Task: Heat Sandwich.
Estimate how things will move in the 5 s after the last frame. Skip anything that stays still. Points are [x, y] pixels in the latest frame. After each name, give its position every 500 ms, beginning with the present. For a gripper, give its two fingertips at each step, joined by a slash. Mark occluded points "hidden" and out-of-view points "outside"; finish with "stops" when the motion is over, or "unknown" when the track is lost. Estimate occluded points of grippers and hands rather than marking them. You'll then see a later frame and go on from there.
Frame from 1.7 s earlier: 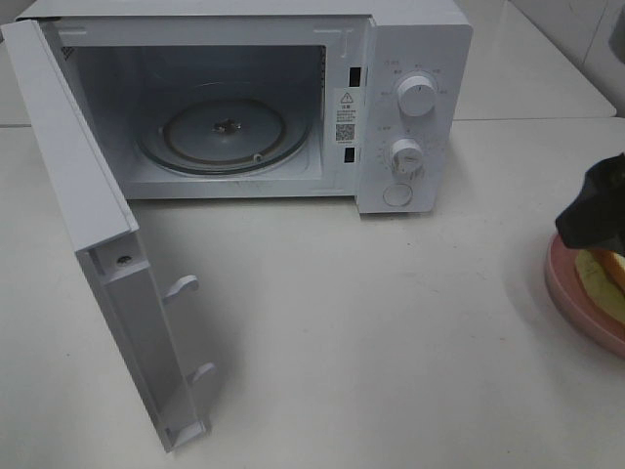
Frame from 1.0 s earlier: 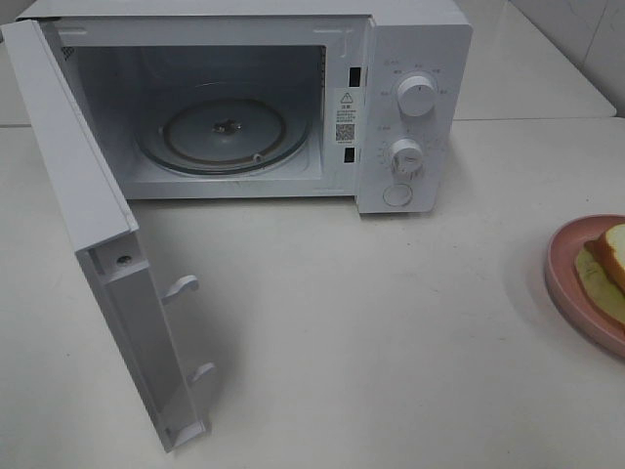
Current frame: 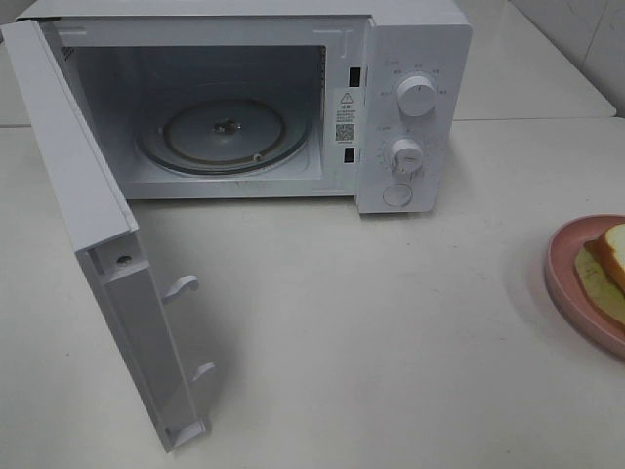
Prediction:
white microwave door: [99, 219] [99, 219] [99, 219] [99, 219] [99, 219] [99, 219] [99, 219] [99, 219] [99, 219] [99, 219] [120, 209]

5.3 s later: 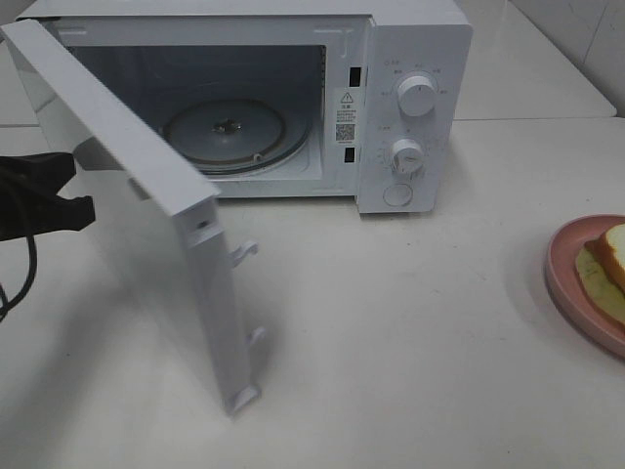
white microwave door: [135, 203] [159, 176] [184, 149] [201, 129] [201, 125] stops
left gripper: [93, 211]/[74, 165] [169, 186]/[142, 141] [246, 161]/[210, 117] [306, 141]/[264, 100] [333, 132]/[289, 97] [352, 127]/[306, 96] [352, 130]/[306, 99] [339, 164]/[296, 133] [325, 214]/[284, 189] [284, 321]/[239, 329] [163, 334]/[117, 328]

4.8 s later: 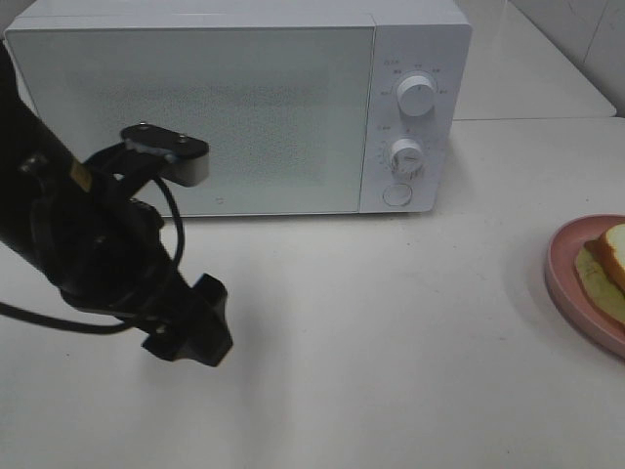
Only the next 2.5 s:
left gripper: [221, 358]/[170, 355] [49, 287]/[12, 276] outside outside outside outside

